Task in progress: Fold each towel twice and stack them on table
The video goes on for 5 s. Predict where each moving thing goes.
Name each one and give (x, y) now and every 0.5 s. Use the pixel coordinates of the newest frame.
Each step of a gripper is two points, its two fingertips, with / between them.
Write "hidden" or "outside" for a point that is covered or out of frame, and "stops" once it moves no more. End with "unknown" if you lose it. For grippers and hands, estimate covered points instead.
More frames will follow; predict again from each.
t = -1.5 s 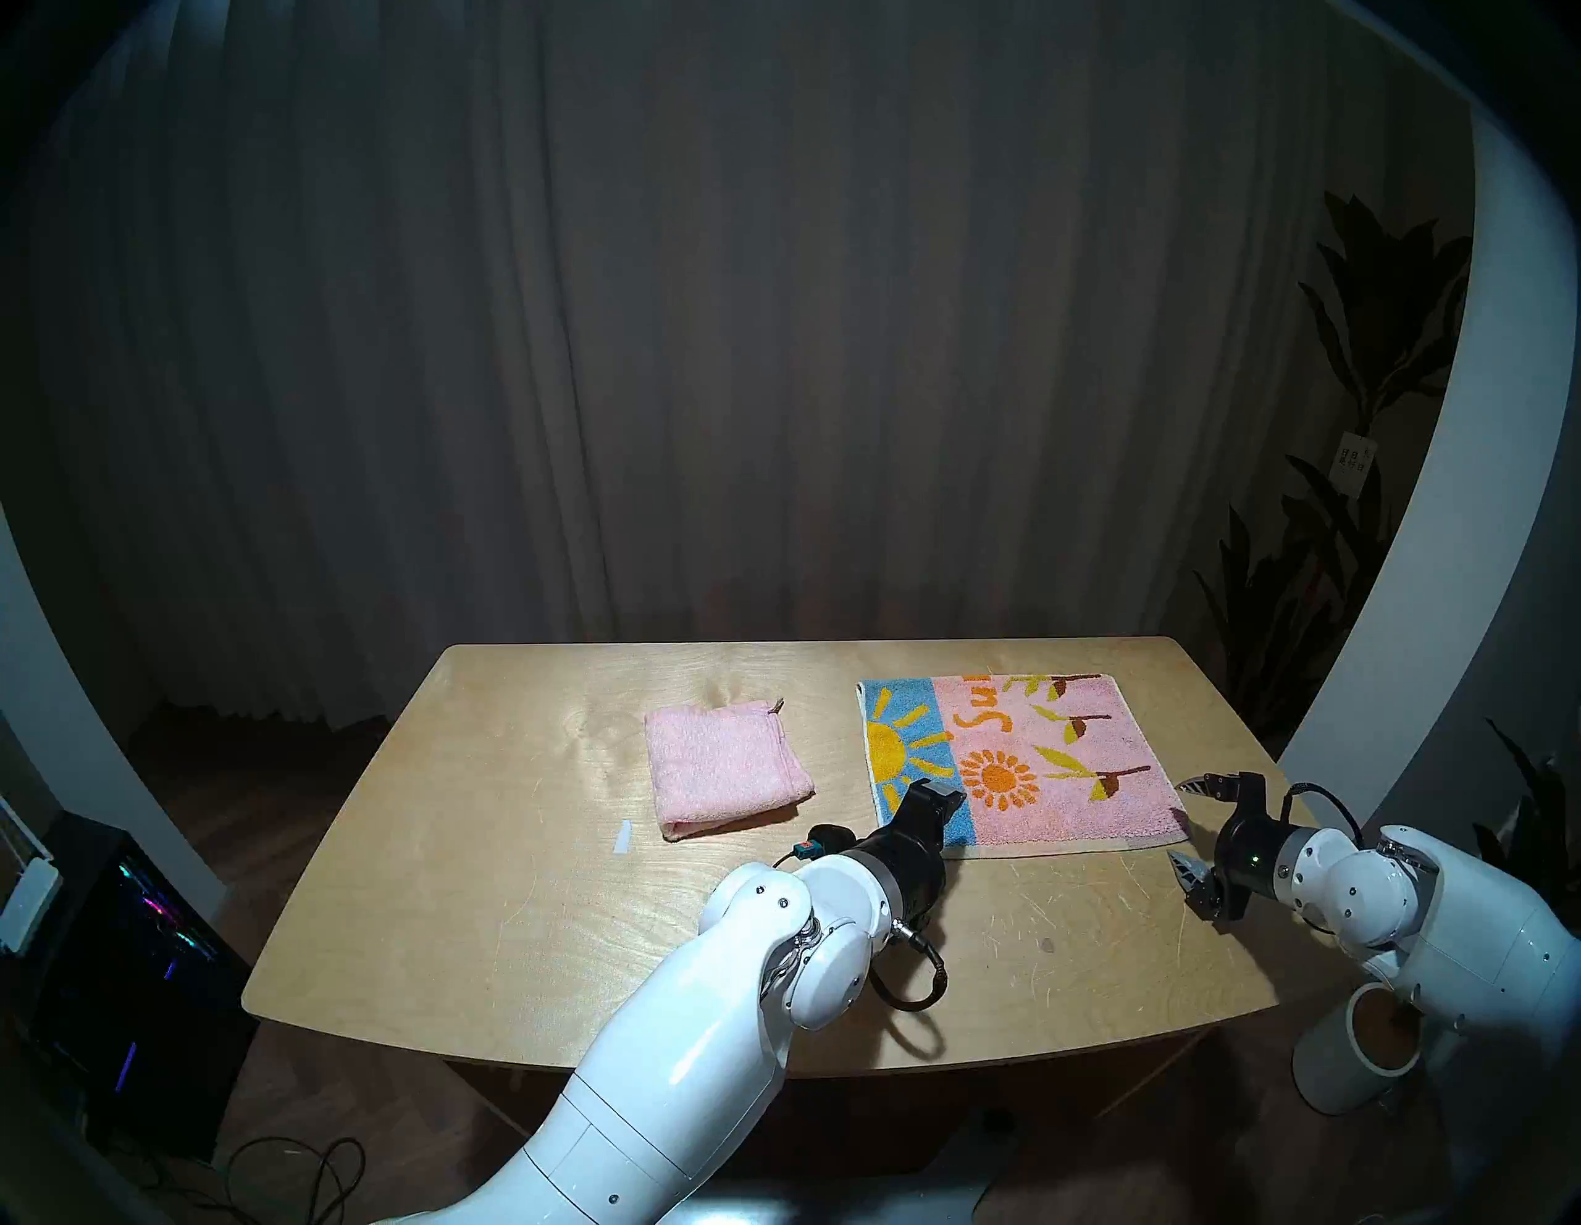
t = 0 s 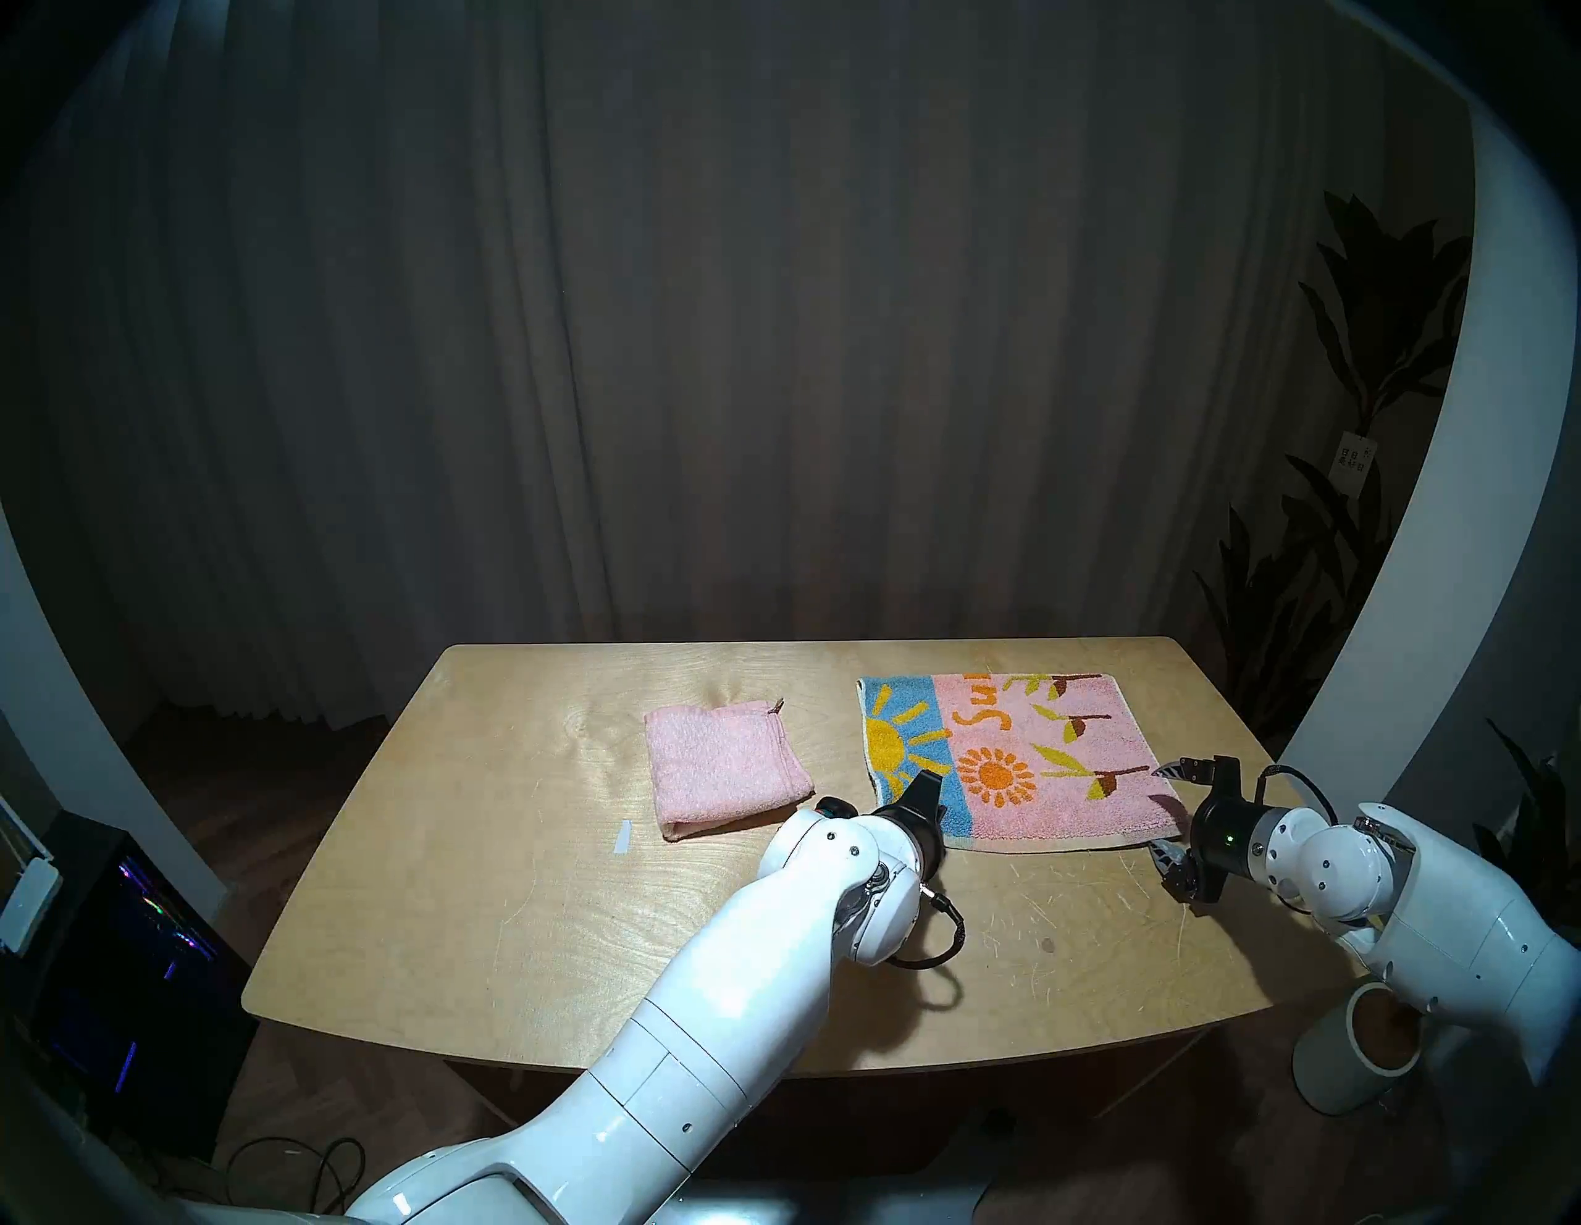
sun and flower patterned towel: (1015, 763) (1008, 767) (1001, 771) (997, 780) (1003, 791) (1012, 804) stops
robot's left gripper: (919, 856)/(944, 802) (916, 845)/(917, 843) (904, 860)/(905, 858) (907, 874)/(908, 872) (908, 875)/(909, 873) (888, 851)/(890, 849) (882, 892)/(889, 880) (882, 940)/(919, 869) (904, 927)/(940, 859) (909, 918)/(946, 854) (917, 913)/(936, 884)
robot's right gripper: (1140, 839)/(1150, 775) (1136, 824)/(1139, 804) (1133, 818)/(1133, 816) (1144, 821)/(1144, 818) (1157, 815)/(1157, 813) (1178, 792)/(1178, 790) (1166, 831)/(1167, 829) stops

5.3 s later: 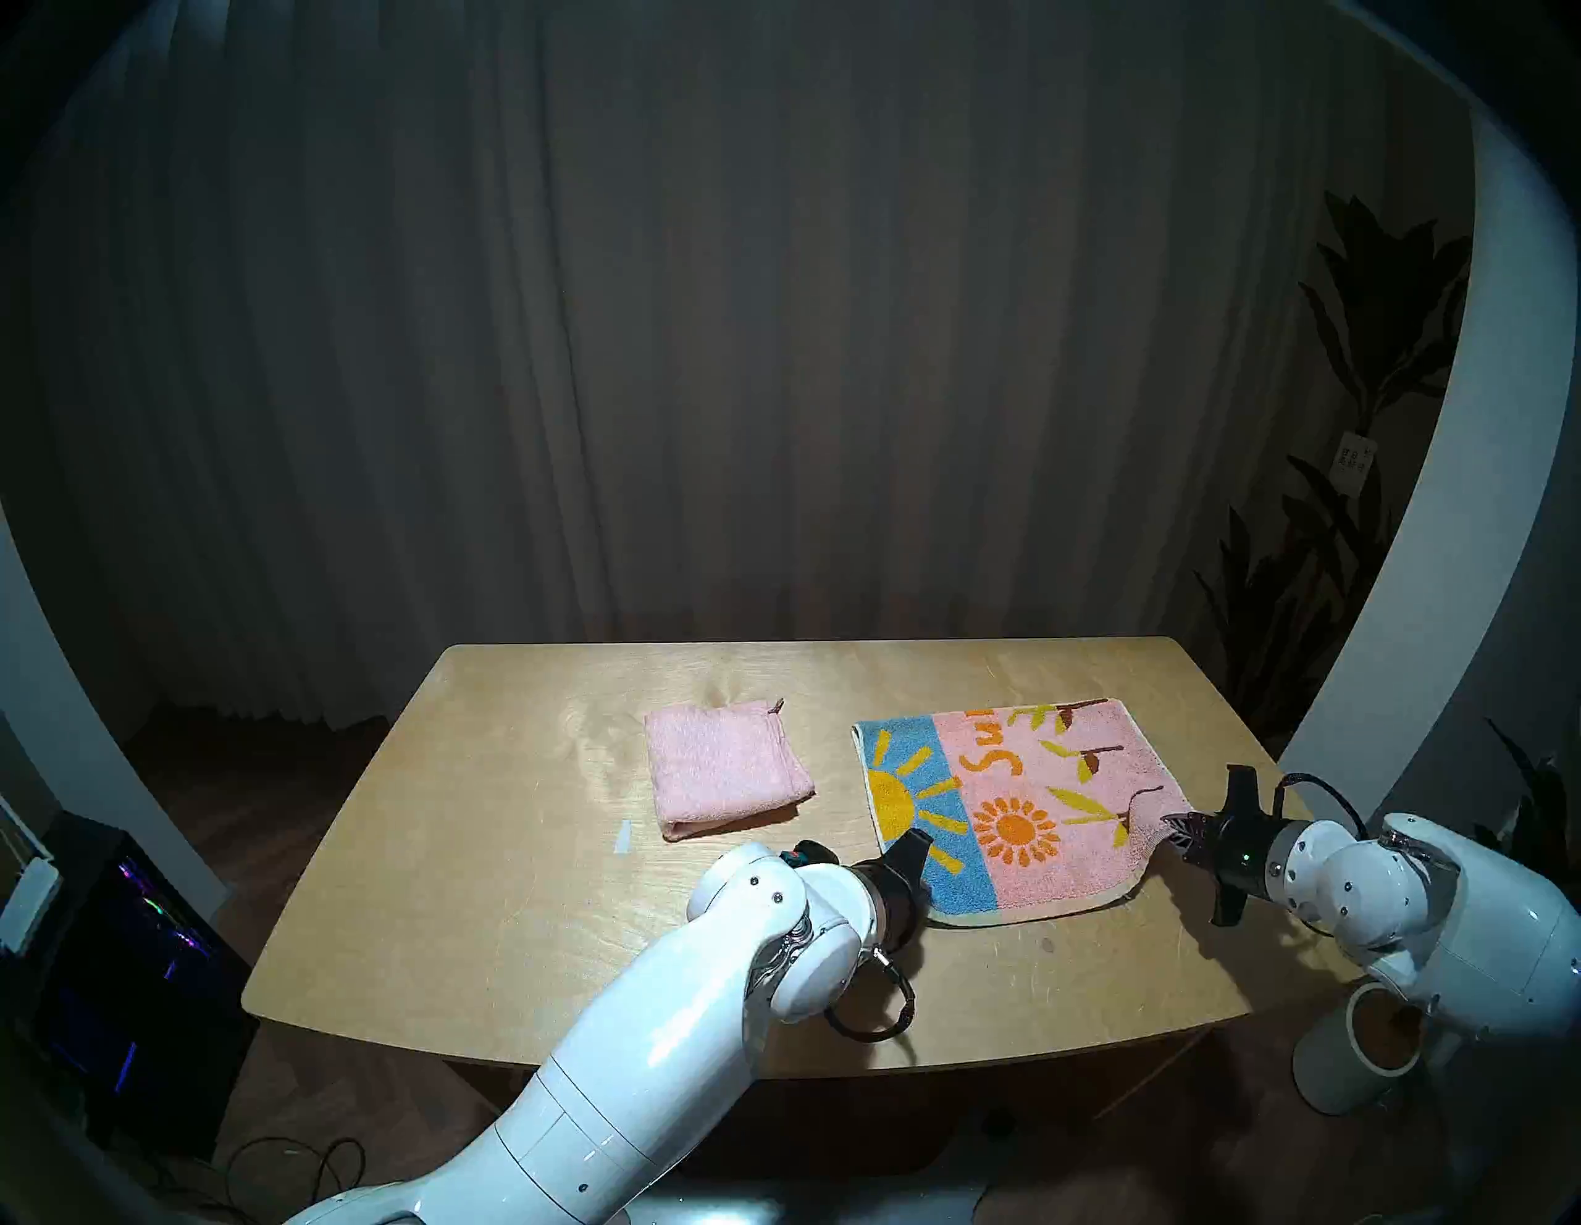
sun and flower patterned towel: (1013, 813) (991, 800) (983, 793) (982, 780) (984, 769) (986, 762) (986, 753) (985, 748) stops
robot's left gripper: (924, 897)/(925, 895) (892, 883)/(894, 881) (892, 871)/(893, 869) (879, 847)/(880, 845) (871, 807)/(872, 804) (870, 774)/(871, 772) (870, 754)/(871, 752) (866, 735)/(867, 734) (862, 736)/(863, 734) (855, 728)/(858, 723) (849, 712)/(859, 697)
robot's right gripper: (1157, 823)/(1157, 820) (1146, 812)/(1147, 809) (1144, 795)/(1145, 793) (1132, 783)/(1132, 781) (1131, 769)/(1132, 767) (1123, 743)/(1124, 741) (1116, 720)/(1116, 718) (1105, 703)/(1105, 701) (1089, 702)/(1089, 700) (1074, 694)/(1074, 690) (1061, 702)/(1064, 647)

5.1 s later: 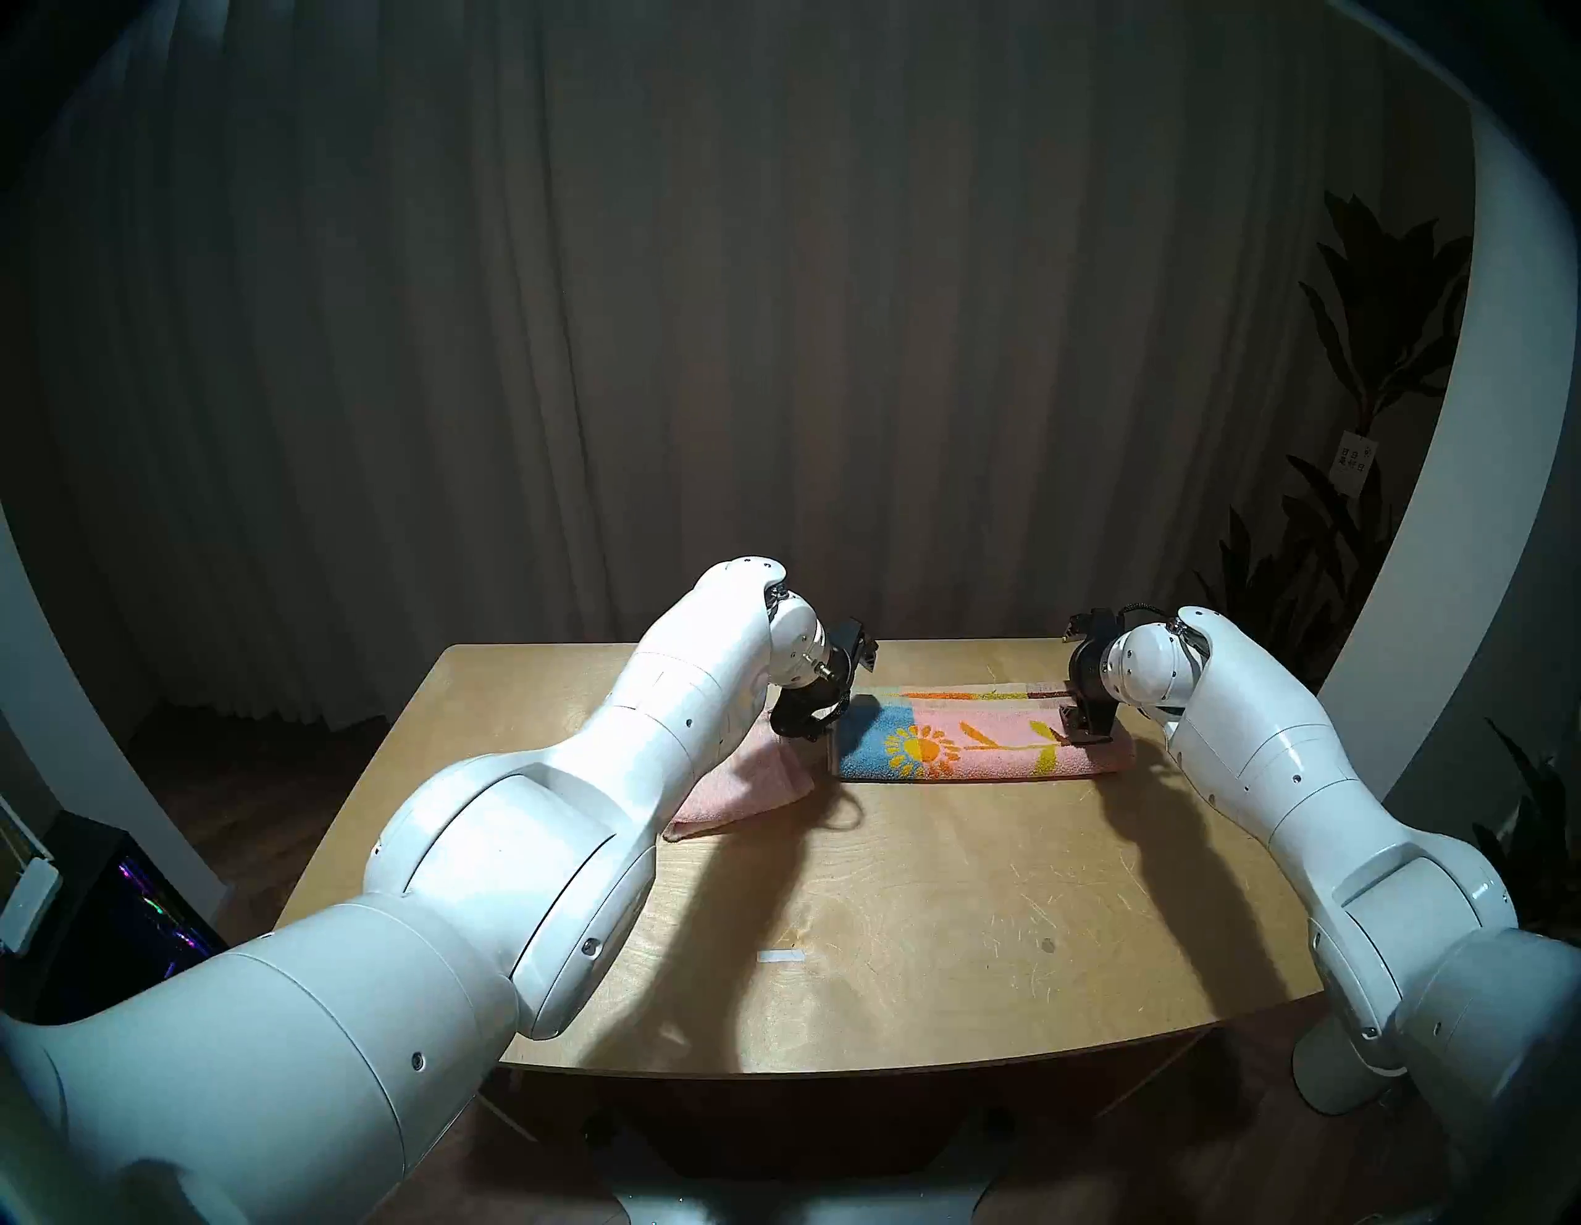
robot's left gripper: (847, 709)/(864, 685) (863, 676)/(899, 624) (855, 674)/(890, 620) (766, 638)/(797, 583) (683, 639)/(712, 584) (636, 630)/(662, 575) (607, 609)/(633, 553) (586, 622)/(611, 566) (586, 631)/(611, 575) (549, 634)/(567, 574) (532, 665)/(545, 605)
robot's right gripper: (1060, 699)/(1064, 640) (1055, 671)/(1059, 612) (1055, 670)/(1060, 609) (1050, 679)/(1052, 616) (1044, 696)/(1043, 632) (1056, 688)/(1053, 624) (1088, 710)/(1083, 645) (1106, 762)/(1099, 696) (1119, 810)/(1111, 744) (1139, 837)/(1135, 769) (1168, 819)/(1176, 753)

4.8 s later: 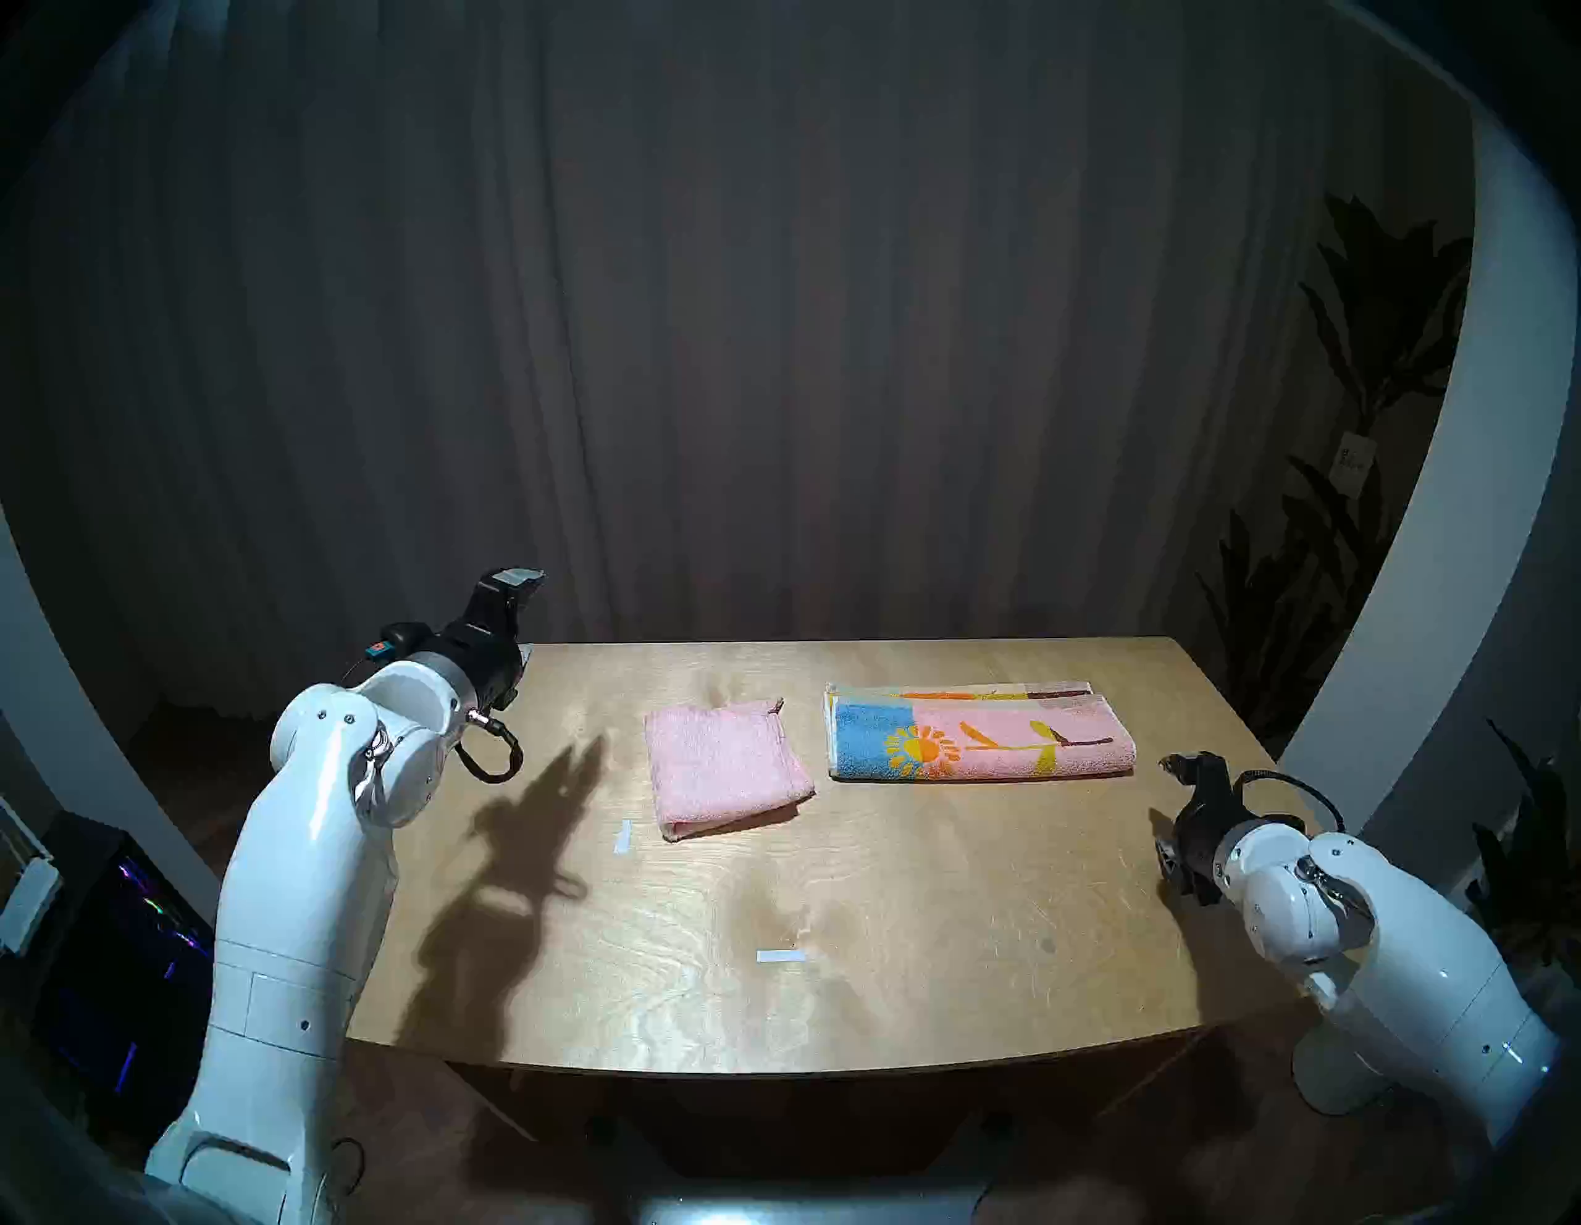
sun and flower patterned towel: (978, 734) (978, 734) (978, 734) (978, 734) (978, 734) (976, 732) (968, 729) (971, 734) (985, 740) (970, 739) (936, 741)
robot's left gripper: (532, 642)/(543, 580) (524, 674)/(540, 617) (501, 665)/(520, 609) (495, 677)/(516, 621) (491, 683)/(512, 626) (503, 697)/(525, 639) (498, 704)/(519, 646) (495, 700)/(514, 641) (474, 702)/(491, 640) (436, 727)/(445, 663) (408, 741)/(411, 675)
robot's right gripper: (1157, 831)/(1159, 763) (1146, 820)/(1158, 757) (1141, 811)/(1146, 744) (1135, 814)/(1129, 751) (1117, 788)/(1109, 728) (1108, 767)/(1097, 709) (1090, 754)/(1082, 730) (1085, 738)/(1082, 732) (1126, 695)/(1122, 692) (1050, 686)/(1045, 684) (988, 686)/(983, 686)

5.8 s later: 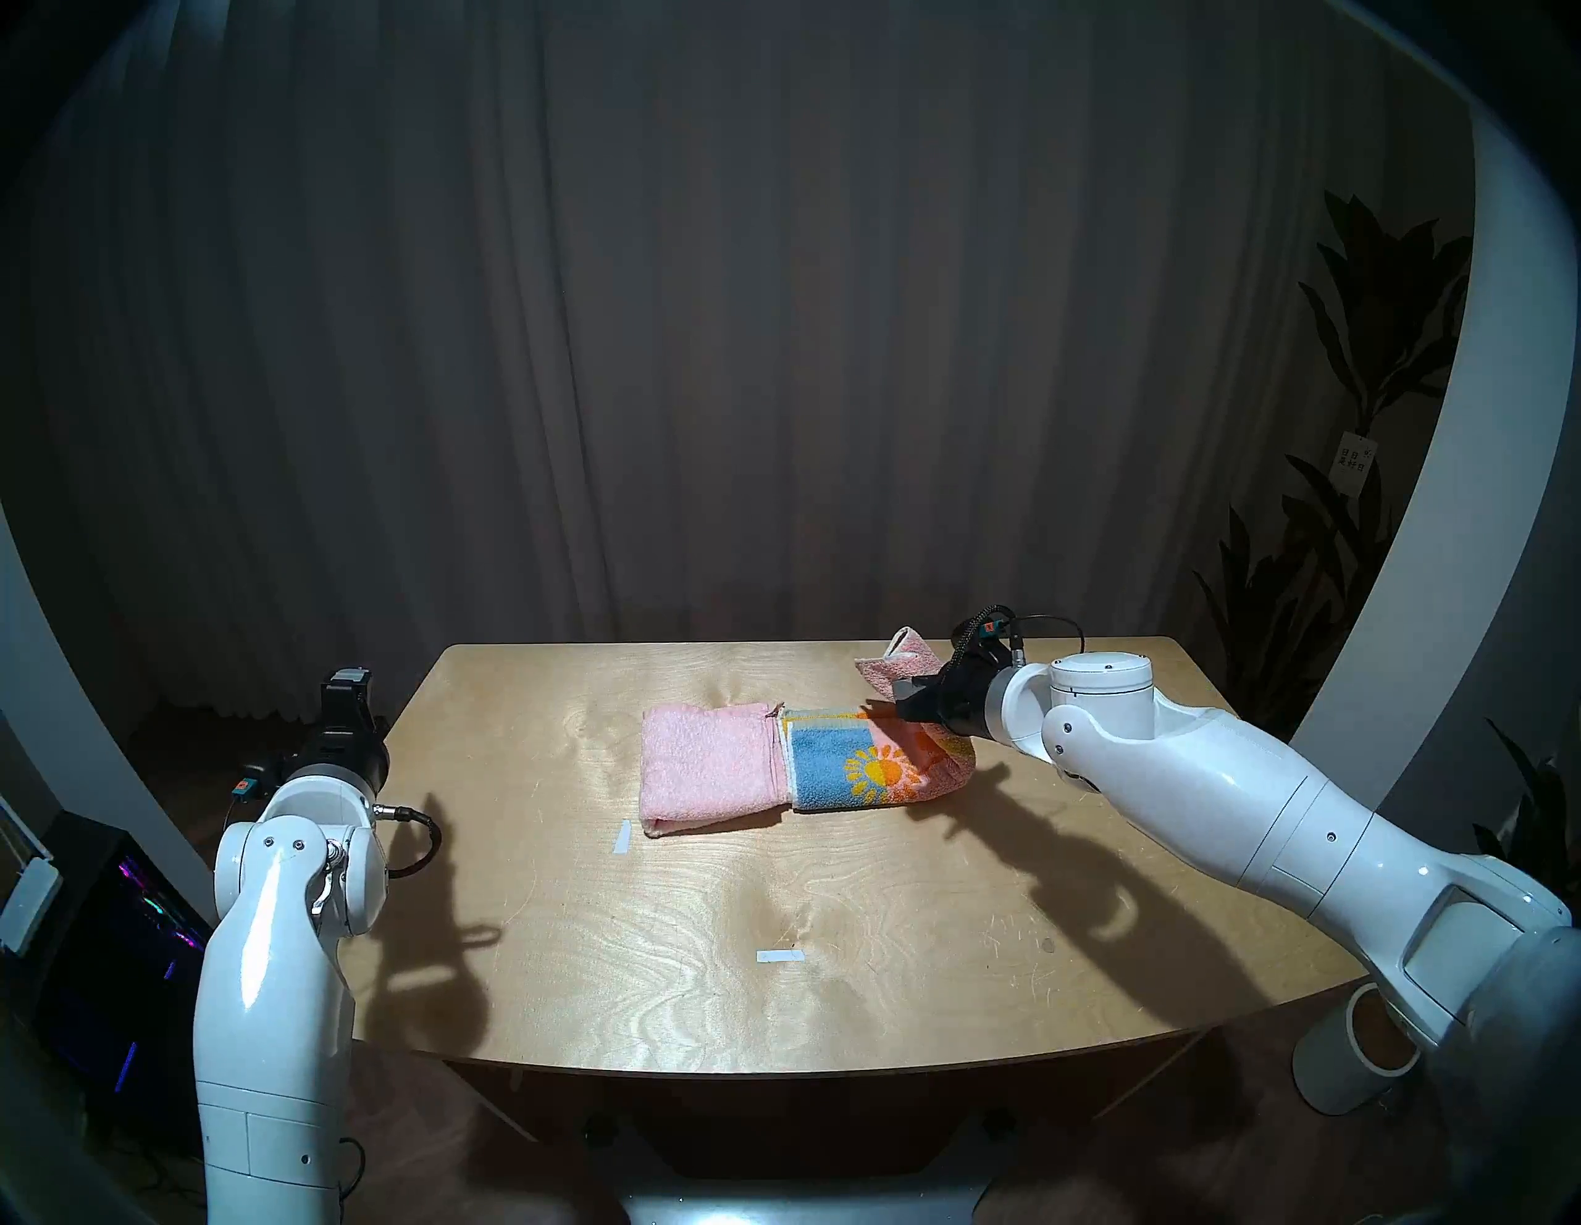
robot's left gripper: (363, 744)/(362, 676) (356, 745)/(354, 677) (340, 757)/(335, 688) (317, 771)/(308, 701) (309, 766)/(298, 696) (328, 724)/(325, 656) (430, 717)/(444, 654) (500, 756)/(525, 699) (480, 802)/(496, 740) (491, 802)/(493, 736) (548, 828)/(546, 759)
robot's right gripper: (898, 682)/(893, 683) (874, 678)/(870, 680) (845, 735)/(841, 738) (820, 767)/(816, 770) (822, 763)/(773, 792) (825, 743)/(773, 757) (871, 710)/(827, 691) (850, 792)/(813, 754) (832, 816)/(808, 757) (815, 818)/(807, 746) (788, 852)/(786, 774)

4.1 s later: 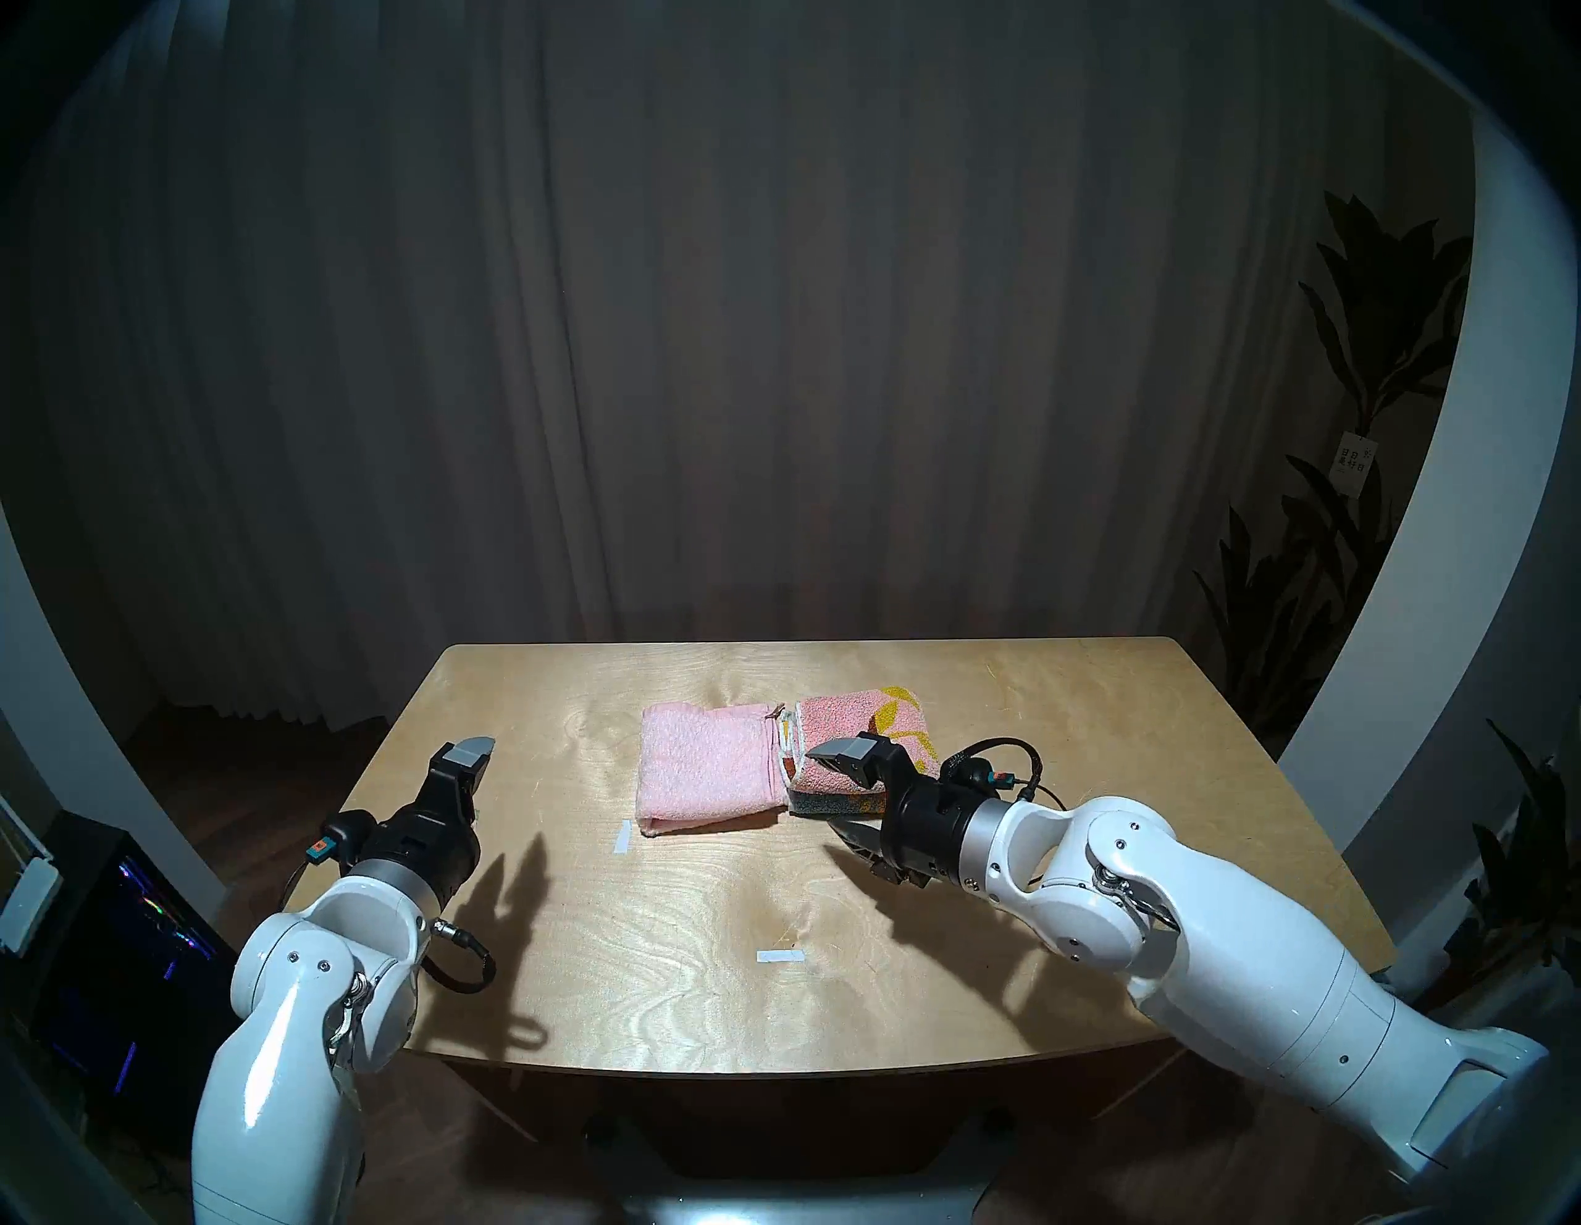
robot's left gripper: (480, 808)/(494, 745) (500, 801)/(499, 734) (562, 835)/(561, 766) (605, 859)/(612, 788) (618, 866)/(626, 794) (616, 833)/(615, 762) (639, 845)/(646, 775) (644, 846)/(656, 780) (644, 831)/(658, 767) (648, 829)/(664, 767) (659, 827)/(676, 767)
robot's right gripper: (827, 818)/(806, 755) (811, 820)/(806, 745) (786, 861)/(784, 783) (794, 876)/(792, 801) (793, 857)/(781, 785) (780, 854)/(762, 786) (763, 838)/(746, 776) (750, 828)/(735, 767) (740, 821)/(724, 760) (732, 815)/(717, 756) (727, 812)/(713, 757)

